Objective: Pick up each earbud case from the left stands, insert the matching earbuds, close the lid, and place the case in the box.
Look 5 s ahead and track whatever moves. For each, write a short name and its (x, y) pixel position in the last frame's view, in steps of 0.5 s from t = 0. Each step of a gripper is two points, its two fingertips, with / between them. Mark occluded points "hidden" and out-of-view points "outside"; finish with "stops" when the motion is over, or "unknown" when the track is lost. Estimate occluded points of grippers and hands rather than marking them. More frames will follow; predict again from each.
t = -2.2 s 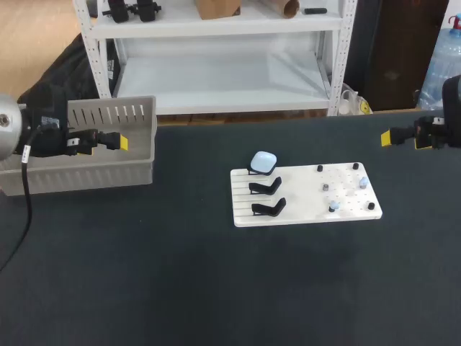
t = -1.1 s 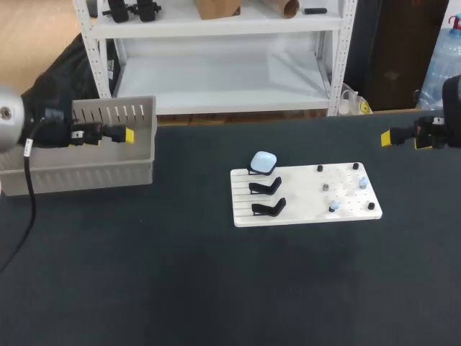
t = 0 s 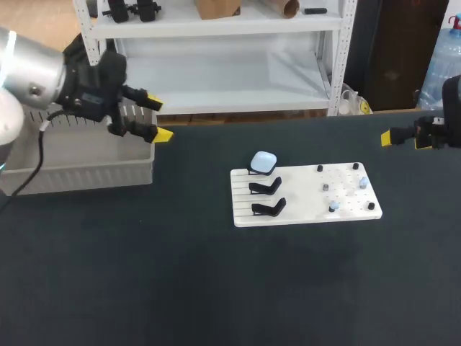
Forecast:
light blue earbud case: (264, 162) (264, 162) (264, 162) (264, 162) (264, 162) (264, 162) (264, 162) (264, 162) (264, 162) (263, 156) (263, 149)
robot's left gripper: (163, 108)/(170, 135) (202, 125)/(203, 151) (222, 134)/(227, 160) (236, 149)/(238, 169) (244, 153)/(246, 169) (251, 154)/(254, 169) (256, 155)/(258, 167) (259, 156)/(261, 168) (260, 158)/(261, 169) (261, 158)/(262, 169) (261, 159)/(262, 165)

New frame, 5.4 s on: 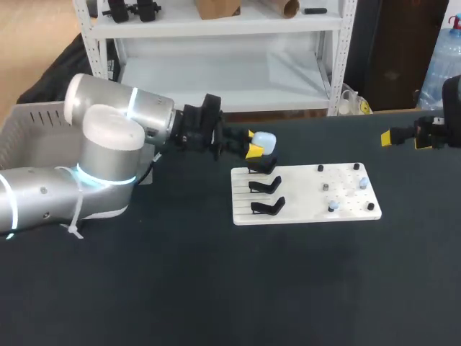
light blue earbud case: (263, 143) (270, 132) (267, 133) (270, 137) (273, 140) (277, 143) (277, 148) (277, 152) stops
robot's left gripper: (262, 144)/(263, 151) (271, 132)/(271, 139) (267, 133)/(267, 141) (267, 133)/(267, 141) (274, 140)/(274, 147) (279, 143)/(278, 151) (278, 149)/(278, 156) (278, 154)/(278, 161) stops
robot's right gripper: (385, 142)/(417, 144) (385, 142)/(417, 144) (385, 142)/(417, 144) (385, 142)/(417, 144) (374, 153)/(405, 154) (352, 174)/(381, 170) (331, 178)/(360, 172) (318, 175)/(348, 171) (300, 173)/(331, 169) (287, 167)/(317, 163) (284, 164)/(315, 161)

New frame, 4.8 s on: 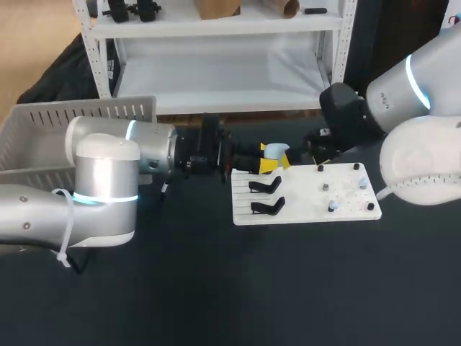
robot's right gripper: (285, 165)/(316, 161) (282, 164)/(313, 160) (281, 162)/(311, 159) (282, 160)/(312, 157) (282, 153)/(313, 150) (291, 134)/(322, 130) (339, 151)/(371, 140) (359, 172)/(393, 156) (360, 179)/(377, 170) (357, 185)/(376, 176) (360, 186)/(376, 179)

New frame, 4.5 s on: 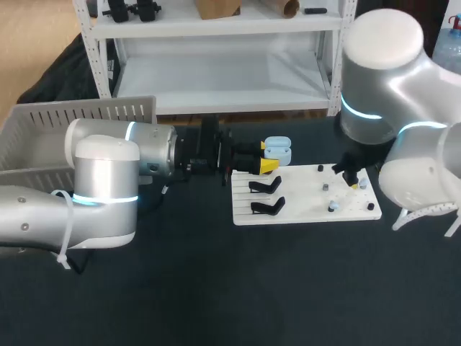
light blue earbud: (364, 182) (364, 182) (364, 182) (365, 182) (365, 177) (360, 169) (336, 154) (305, 151) (300, 155) (283, 142) (284, 142)
robot's right gripper: (357, 185)/(376, 176) (360, 186)/(376, 179) (362, 185)/(373, 180) (363, 185)/(371, 182) (363, 183)/(370, 180) (362, 173)/(370, 171) (334, 157)/(342, 155) (304, 155)/(312, 152) (299, 157)/(308, 155) (285, 151)/(294, 151) (284, 148)/(292, 149)

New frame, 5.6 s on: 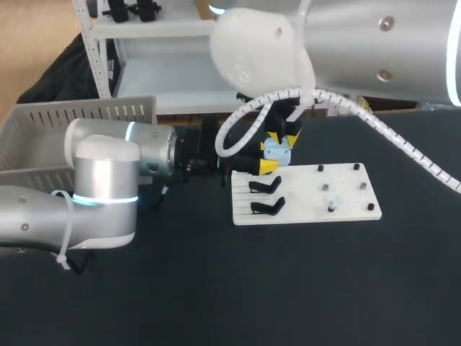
light blue earbud: (285, 142) (283, 145) (282, 146) (282, 146) (280, 146) (280, 148) (282, 149) (282, 150) stops
robot's right gripper: (285, 143)/(293, 144) (284, 147)/(292, 148) (282, 148)/(290, 150) (282, 148)/(290, 150) (281, 148)/(288, 150) (281, 149)/(289, 151) (282, 150)/(290, 151) (282, 151)/(290, 152) (277, 147)/(293, 150) (292, 136)/(308, 140) (330, 149)/(352, 154)

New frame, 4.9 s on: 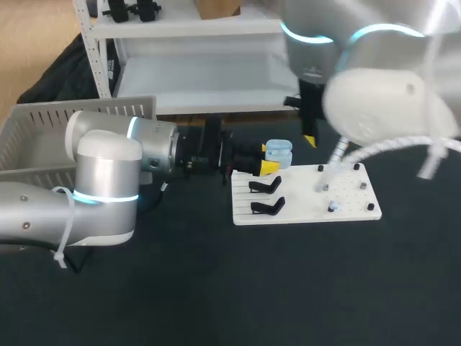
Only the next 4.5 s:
light blue earbud: (333, 205) (333, 205) (333, 205) (333, 205) (333, 205) (334, 206) (335, 206) (335, 190) (336, 173) (336, 157)
robot's right gripper: (319, 143)/(341, 148) (339, 175)/(361, 183) (333, 196)/(353, 203) (328, 206)/(347, 210) (330, 205)/(345, 208) (331, 206)/(343, 209) (332, 208)/(341, 210) (333, 207)/(341, 208) (337, 192)/(346, 194) (332, 159)/(341, 160)

